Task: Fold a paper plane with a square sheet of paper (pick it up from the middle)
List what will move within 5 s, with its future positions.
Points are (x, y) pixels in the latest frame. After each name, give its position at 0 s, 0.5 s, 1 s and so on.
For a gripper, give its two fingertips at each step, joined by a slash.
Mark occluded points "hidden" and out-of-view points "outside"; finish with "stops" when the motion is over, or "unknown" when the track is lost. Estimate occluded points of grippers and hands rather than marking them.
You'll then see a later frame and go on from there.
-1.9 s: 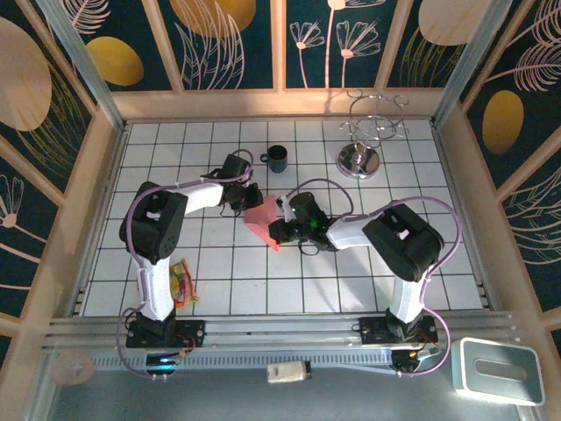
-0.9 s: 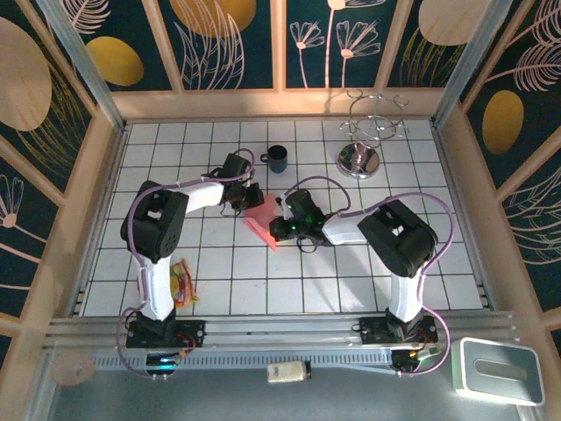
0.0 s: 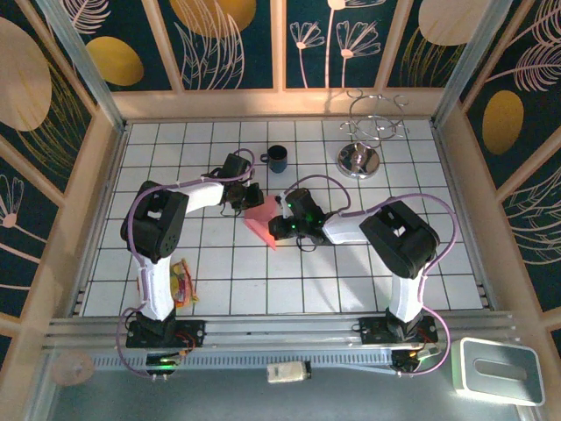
robot's left gripper: (258, 203)/(261, 203) (258, 203)/(261, 202) (252, 197)/(259, 195) (248, 216)/(251, 213) (257, 225)/(259, 224) (253, 227)/(254, 226) stops
robot's right gripper: (270, 227)/(270, 227) (270, 229)/(270, 229) (269, 229)/(269, 229) (268, 229)/(269, 229) (267, 229)/(268, 229) (267, 229)/(267, 229) (267, 229)/(267, 229) (264, 228)/(268, 228) (266, 217)/(270, 217) (259, 236)/(260, 236) (259, 238)/(260, 238)

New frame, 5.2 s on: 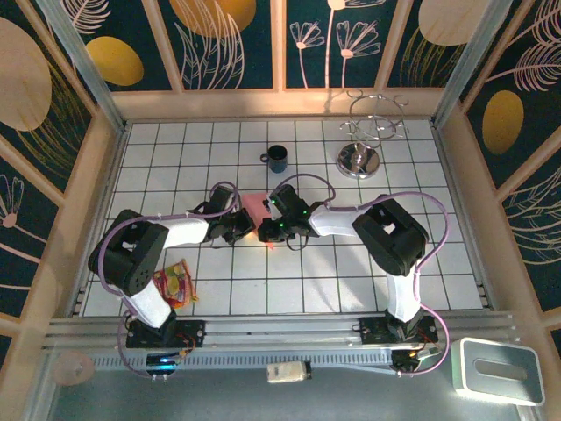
robot's left gripper: (251, 228)/(252, 228) (251, 228)/(252, 228) (252, 228)/(252, 227) (255, 211)/(257, 210) (255, 221)/(257, 220) (251, 223)/(253, 222) (233, 213)/(235, 213) (251, 227)/(252, 226) (250, 226)/(252, 226) (234, 215)/(236, 214) (252, 212)/(254, 212)

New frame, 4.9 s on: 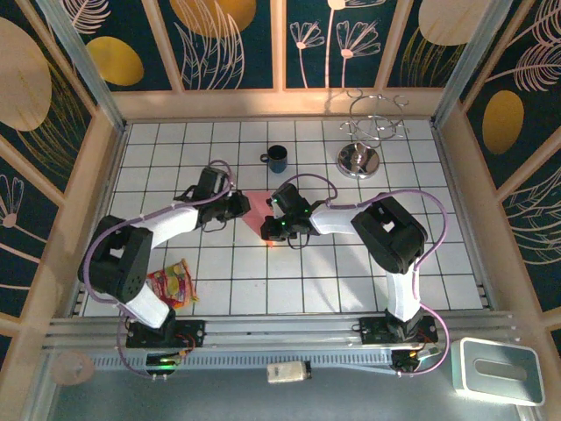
robot's left gripper: (246, 207)/(248, 206) (251, 221)/(252, 221) (250, 219)/(250, 219) (250, 219)/(250, 219) (250, 218)/(250, 218) (248, 216)/(252, 215) (233, 207)/(242, 201) (238, 221)/(245, 216) (240, 216)/(245, 212) (240, 216)/(245, 212) (244, 215)/(249, 212)
robot's right gripper: (264, 237)/(264, 237) (264, 237)/(264, 237) (258, 234)/(258, 234) (259, 234)/(259, 234) (264, 238)/(264, 238) (276, 241)/(276, 241) (259, 219)/(261, 219) (262, 224)/(265, 224) stops

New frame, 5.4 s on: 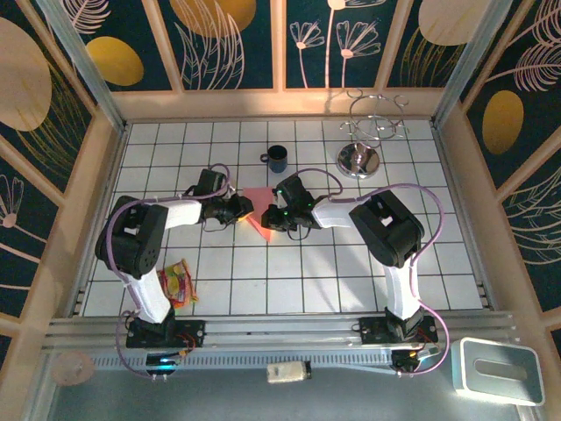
pink paper sheet: (259, 209) (256, 209) (251, 208) (240, 206) (238, 207) (238, 208) (240, 211) (243, 214) (251, 217) (258, 219) (264, 219)
robot's left gripper: (248, 213)/(252, 210) (250, 209)/(251, 209) (243, 207)/(243, 207) (241, 201)/(241, 201) (240, 202)/(240, 202) (240, 203)/(240, 202) (238, 205)/(240, 203) (223, 196)/(232, 187) (214, 200)/(223, 191) (249, 221)/(253, 216) (256, 228)/(260, 224)
robot's right gripper: (263, 224)/(265, 224) (262, 224)/(265, 224) (261, 213)/(268, 212) (252, 222)/(260, 219) (251, 223)/(260, 218) (250, 225)/(259, 220) (251, 224)/(257, 221) (255, 229)/(257, 227) (259, 230)/(260, 229) (274, 234)/(275, 233) (277, 236)/(278, 236)

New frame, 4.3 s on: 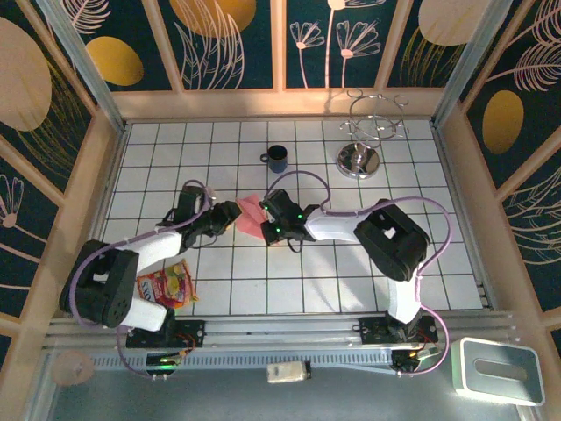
pink paper sheet: (255, 219) (261, 219) (266, 220) stops
robot's left gripper: (234, 218)/(240, 211) (255, 226)/(259, 222) (257, 226)/(261, 222) (255, 229)/(260, 225) (255, 222)/(261, 218) (260, 221)/(269, 216) (259, 224)/(269, 219) (258, 224)/(266, 220) stops
robot's right gripper: (266, 232)/(268, 231) (278, 235)/(279, 235) (276, 237)/(278, 237) (274, 240)/(278, 240) (277, 241)/(278, 241) (276, 240)/(277, 241) (276, 240)/(277, 241) (273, 238)/(279, 240) (275, 228)/(281, 229) (275, 234)/(280, 235) (276, 240)/(280, 240)

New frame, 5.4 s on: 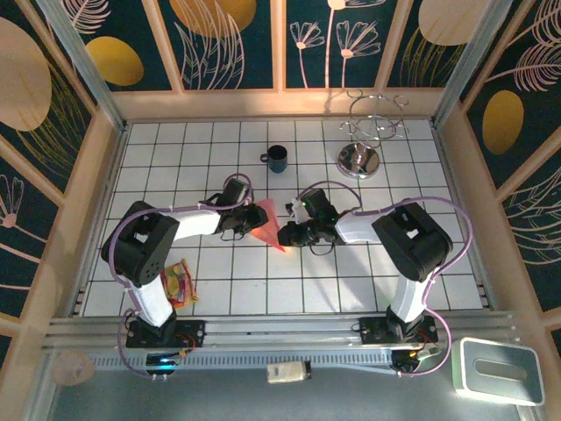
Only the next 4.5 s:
robot's right gripper: (277, 241)/(278, 241) (278, 243)/(279, 243) (279, 243)/(279, 244) (279, 243)/(279, 244) (279, 243)/(279, 244) (278, 243)/(279, 244) (276, 230)/(282, 231) (266, 232)/(269, 232) (269, 235)/(272, 235) (271, 234)/(274, 235)

